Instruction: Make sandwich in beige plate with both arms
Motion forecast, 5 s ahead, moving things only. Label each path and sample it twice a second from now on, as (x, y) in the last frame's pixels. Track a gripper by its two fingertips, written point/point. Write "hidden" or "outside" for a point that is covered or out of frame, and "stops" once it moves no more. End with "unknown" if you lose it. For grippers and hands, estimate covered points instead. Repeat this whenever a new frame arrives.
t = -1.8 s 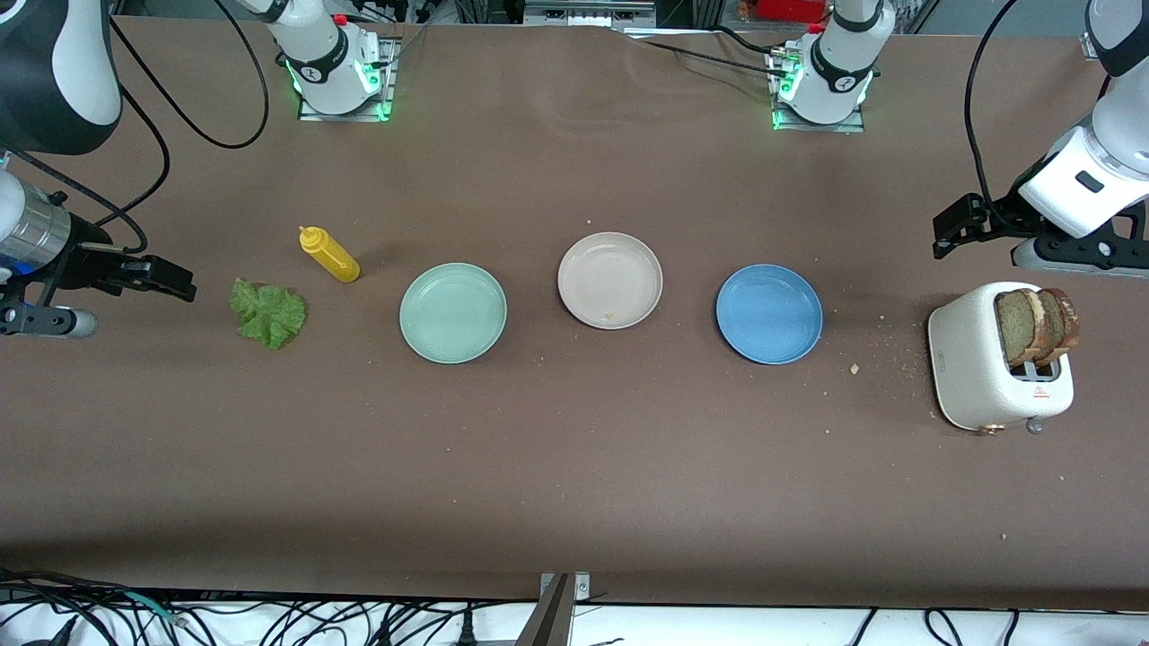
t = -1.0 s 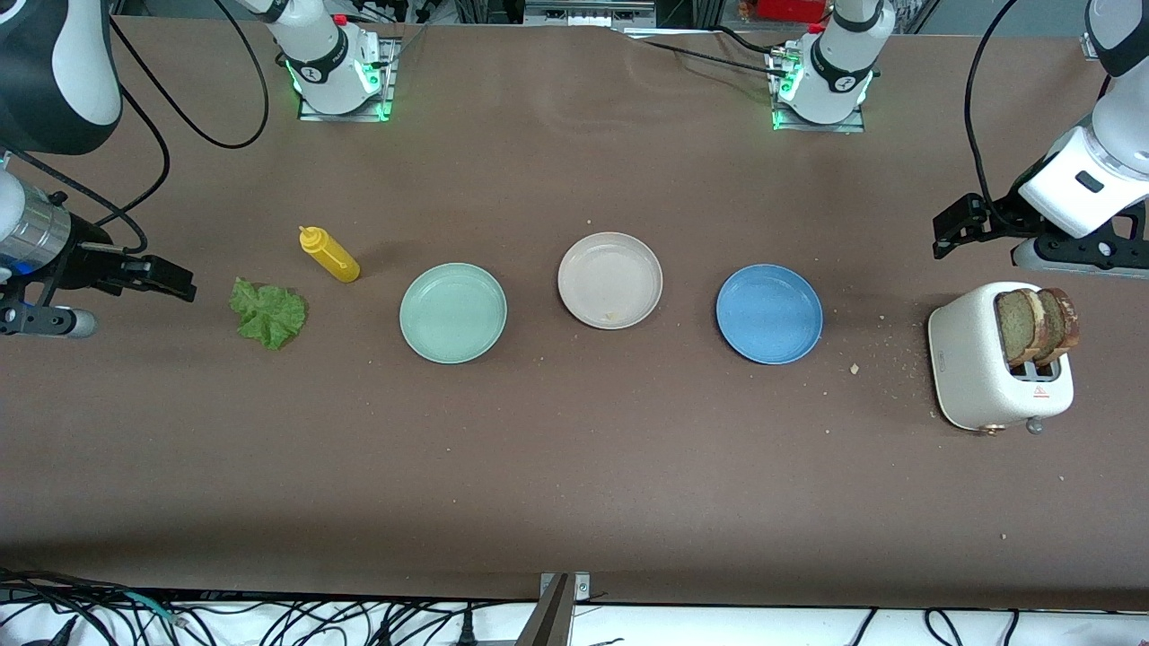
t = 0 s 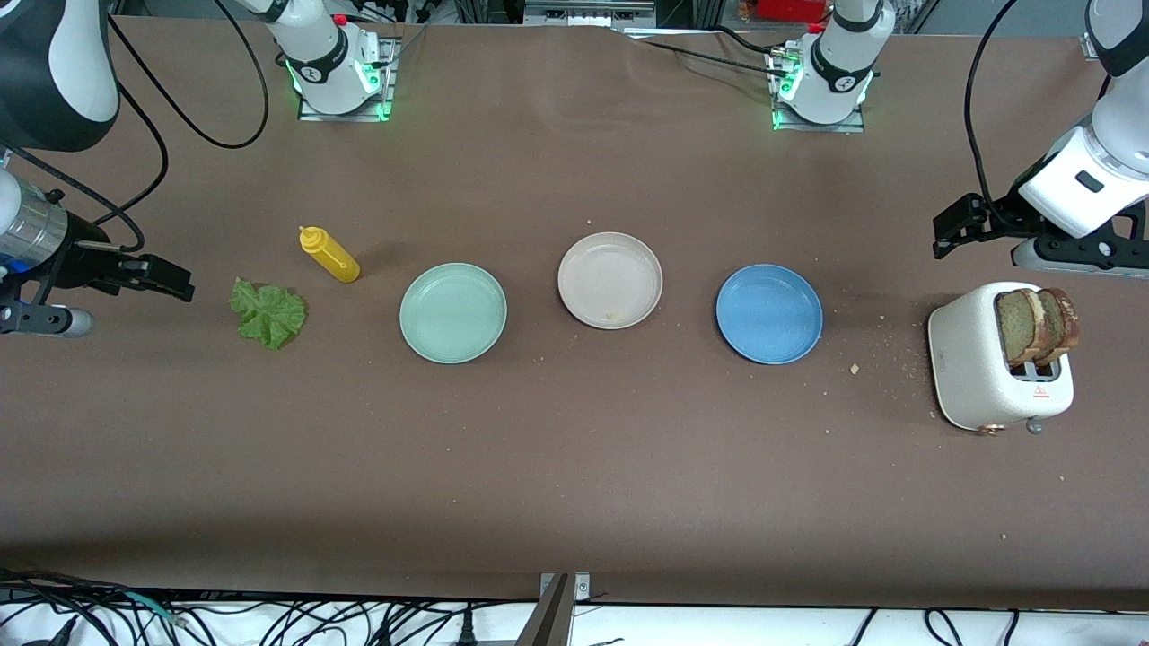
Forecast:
robot's left gripper: (939, 251)/(1010, 257) (939, 251)/(1010, 257) (938, 251)/(1009, 257) (938, 251)/(1009, 257) (938, 251)/(1009, 257) (939, 251)/(1011, 258) (949, 274)/(1021, 278) (1003, 318)/(1073, 324) (1011, 326)/(1074, 333) (999, 319)/(1057, 324) (1014, 317)/(1042, 319)

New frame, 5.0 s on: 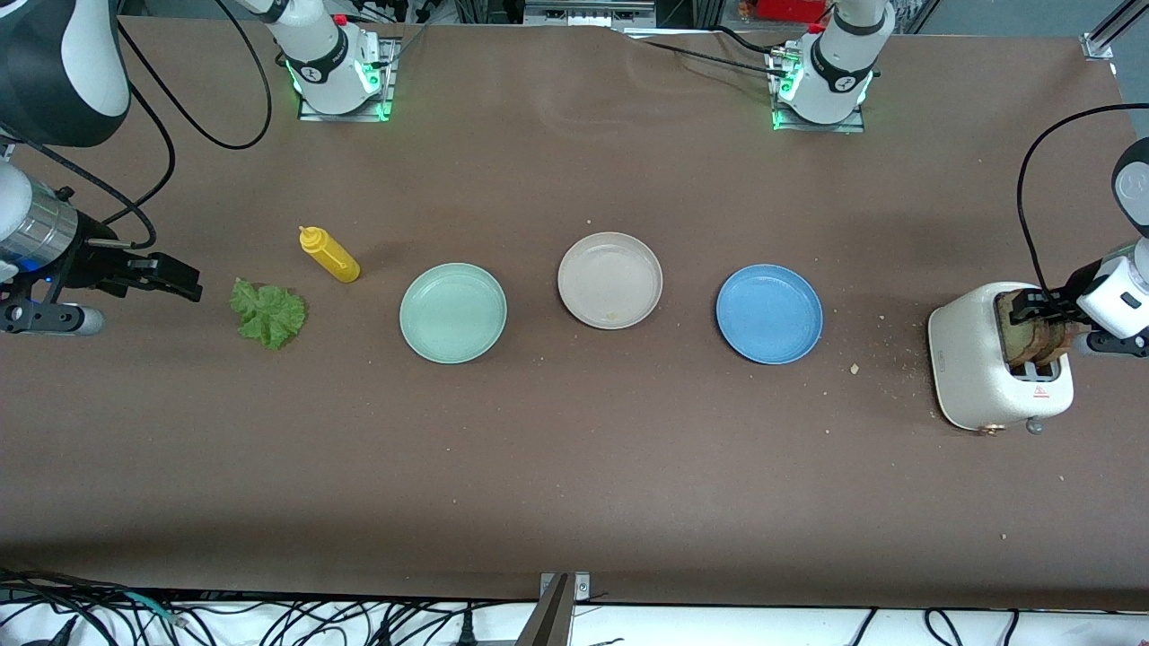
slice of bread: (1016, 328) (1020, 330) (1025, 328) (911, 318) (759, 299) (656, 282) (614, 277) (607, 280) (614, 286) (620, 292) (623, 294)
robot's left gripper: (1012, 318)/(1043, 319) (1027, 318)/(1034, 318) (1061, 308)/(1066, 308) (935, 302)/(941, 304) (767, 287)/(771, 289) (665, 275)/(667, 276) (635, 281)/(636, 283) (627, 279)/(636, 289) (659, 288)/(679, 314) (716, 306)/(747, 338) (802, 315)/(854, 345)

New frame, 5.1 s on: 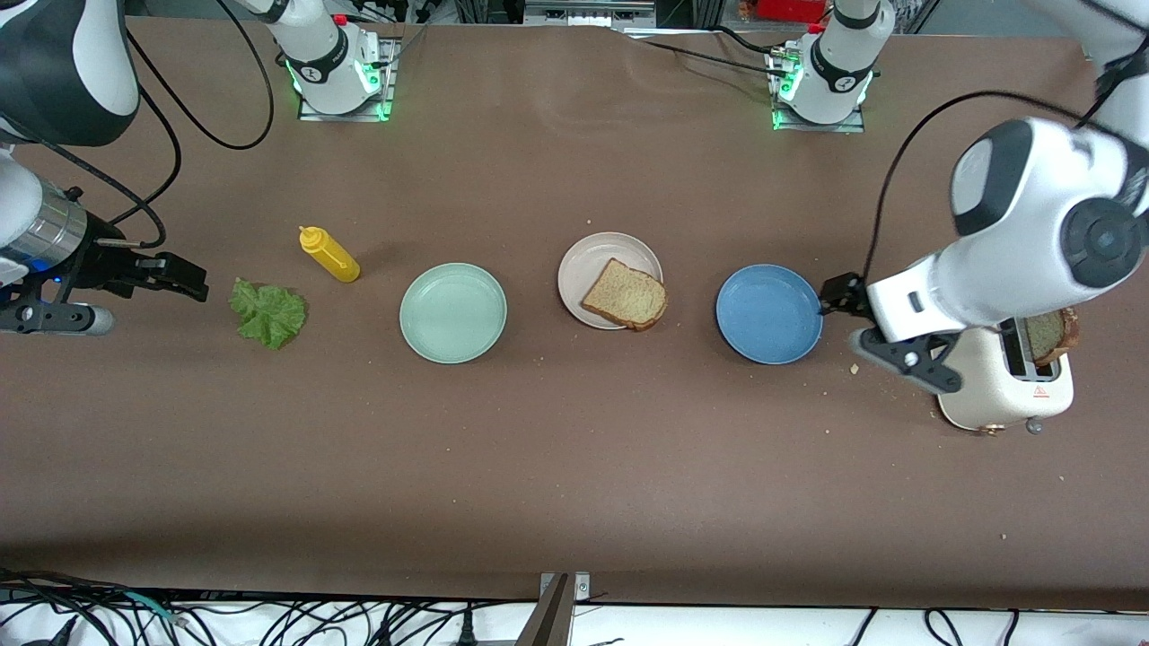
robot's left gripper: (825, 308)/(880, 337) (913, 213)/(987, 236) (949, 221)/(1021, 229) (946, 211)/(1020, 214) stops
robot's right gripper: (134, 292)/(201, 295) (133, 292)/(201, 295) (133, 292)/(200, 295) (132, 291)/(200, 295) (145, 293)/(211, 295) (191, 311)/(252, 313) (205, 309)/(259, 293) (210, 292)/(234, 247) (242, 266)/(246, 215) (273, 254)/(278, 206) (309, 264)/(314, 219)

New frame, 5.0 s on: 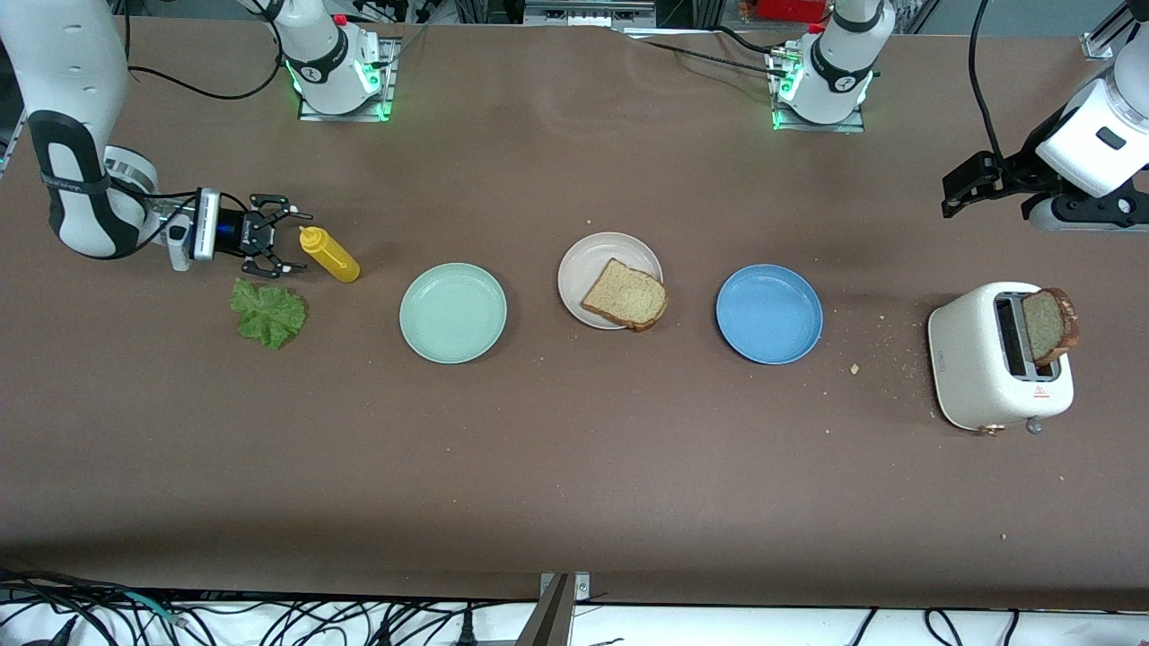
yellow mustard bottle: (330, 255) (330, 255) (333, 275) (361, 324) (433, 337) (495, 323) (521, 281) (541, 263) (550, 269) (516, 284) (437, 308)
robot's right gripper: (307, 263)/(312, 218) (329, 277)/(334, 233) (346, 282)/(349, 263) (368, 330)/(369, 324) (425, 359)/(427, 354) (487, 333)/(489, 328) (508, 290)/(509, 287) (529, 263)/(530, 260) (536, 274)/(537, 271) (512, 285)/(513, 281) (421, 312)/(424, 307)

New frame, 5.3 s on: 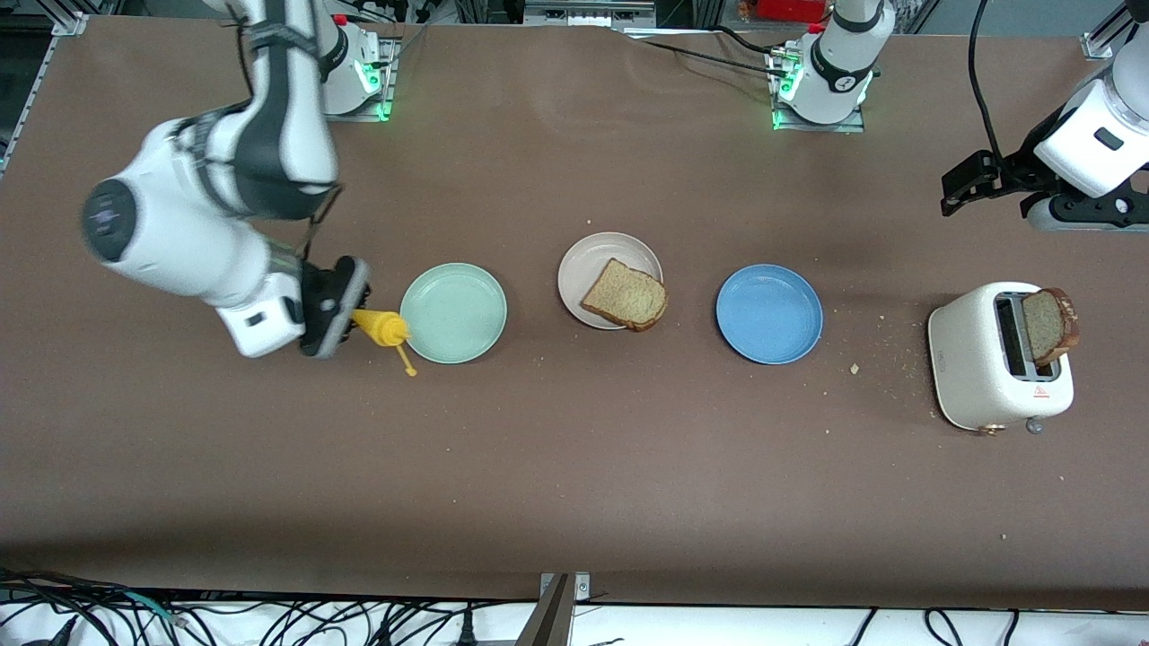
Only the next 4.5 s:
yellow mustard bottle: (373, 327) (321, 300) (308, 278) (324, 279) (334, 268) (341, 259) stops
robot's right gripper: (370, 323)/(373, 318) (337, 302)/(339, 296) (322, 280)/(323, 275) (340, 281)/(341, 276) (347, 274)/(348, 269) (355, 262)/(355, 258) (358, 270)/(360, 246) (340, 283)/(345, 238) (280, 285)/(290, 239) (220, 294)/(242, 249)

